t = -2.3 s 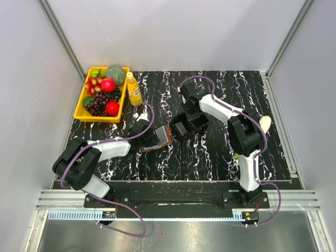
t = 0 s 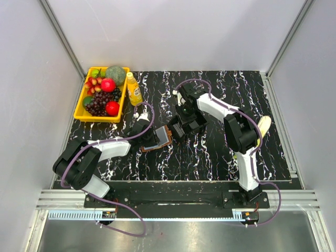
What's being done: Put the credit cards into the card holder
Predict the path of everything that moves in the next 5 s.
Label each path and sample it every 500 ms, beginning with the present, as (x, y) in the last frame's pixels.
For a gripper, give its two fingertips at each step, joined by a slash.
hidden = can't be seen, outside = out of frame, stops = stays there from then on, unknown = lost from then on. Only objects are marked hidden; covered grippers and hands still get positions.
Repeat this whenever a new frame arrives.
robot's right gripper: (181, 127)/(183, 126) (182, 121)/(186, 121) (177, 127)/(187, 125) (178, 128)/(182, 127) (178, 128)/(180, 128) (175, 129)/(184, 127) (178, 130)/(181, 128) (182, 125)/(185, 125) (186, 120)/(188, 120) (181, 120)/(189, 120) (180, 127)/(186, 126)

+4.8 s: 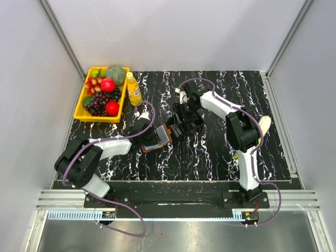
black credit card: (178, 128) (178, 128) (178, 127) (180, 121) (184, 112) (179, 114) (171, 124) (163, 135) (162, 137) stops
robot's left gripper: (156, 140)/(160, 139) (156, 140)/(160, 139) (156, 140)/(160, 139) (156, 140)/(160, 139) (154, 141)/(158, 141) (151, 139)/(155, 138) (144, 142)/(147, 141) stops
robot's right gripper: (176, 127)/(186, 125) (184, 126)/(184, 125) (187, 122)/(187, 122) (188, 123)/(188, 123) (185, 113)/(185, 113) (176, 116)/(176, 116) (159, 130)/(159, 130) (159, 136)/(159, 136) (160, 138)/(160, 138) (158, 138)/(158, 138) (157, 139)/(157, 139)

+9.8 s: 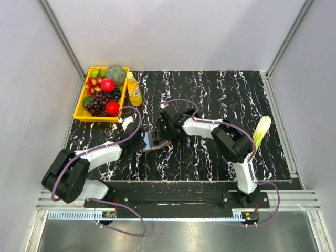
robot's right gripper: (155, 140)/(157, 140) (153, 140)/(158, 140) (151, 141)/(157, 140) (152, 141)/(158, 140) (152, 142)/(159, 140) (150, 143)/(157, 142) (148, 143)/(155, 142) (148, 143)/(155, 142) (153, 143)/(160, 141) (152, 145)/(158, 144) (153, 140)/(160, 139)

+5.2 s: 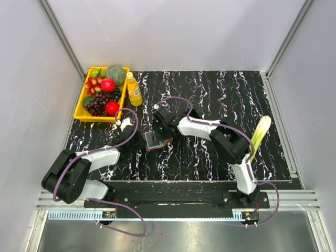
brown card holder with clear sleeves: (158, 139) (158, 139) (159, 139) (159, 139) (160, 139) (162, 138) (164, 137) (166, 136) (167, 135) (167, 133) (167, 132)
black card tray: (184, 123) (184, 123) (184, 123) (184, 123) (184, 123) (184, 123) (185, 123) (188, 123) (190, 122) stops
robot's left gripper: (144, 143)/(146, 142) (142, 145)/(144, 144) (139, 146)/(141, 145) (136, 148)/(138, 147) (135, 148)/(137, 147) (135, 148)/(137, 147) (137, 148)/(139, 147) (145, 137)/(147, 136) (158, 133)/(160, 133) (167, 132)/(168, 132) (168, 131)/(170, 131)
robot's right gripper: (153, 141)/(158, 140) (154, 139)/(160, 138) (154, 138)/(161, 135) (150, 142)/(157, 138) (152, 140)/(155, 138) (156, 138)/(160, 136) (159, 134)/(162, 132) (164, 130)/(168, 128) (172, 127)/(172, 127) (173, 125)/(175, 125) (176, 121)/(181, 120)

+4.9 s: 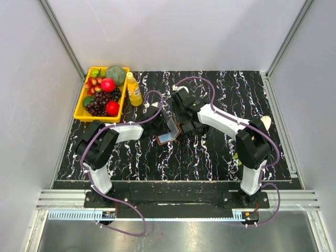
brown card holder with clear sleeves: (167, 132) (166, 133) (162, 134) (160, 135) stops
robot's left gripper: (168, 131)/(170, 131) (168, 132)/(169, 131) (162, 133)/(164, 133) (161, 135)/(163, 135) stops
robot's right gripper: (177, 120)/(183, 119) (174, 126)/(175, 125) (169, 134)/(170, 134) (174, 120)/(180, 119) (184, 123)/(195, 121) (181, 126)/(193, 122) (182, 128)/(190, 125) (182, 122)/(190, 120) (181, 126)/(189, 124) (179, 128)/(187, 126) (174, 129)/(181, 128)

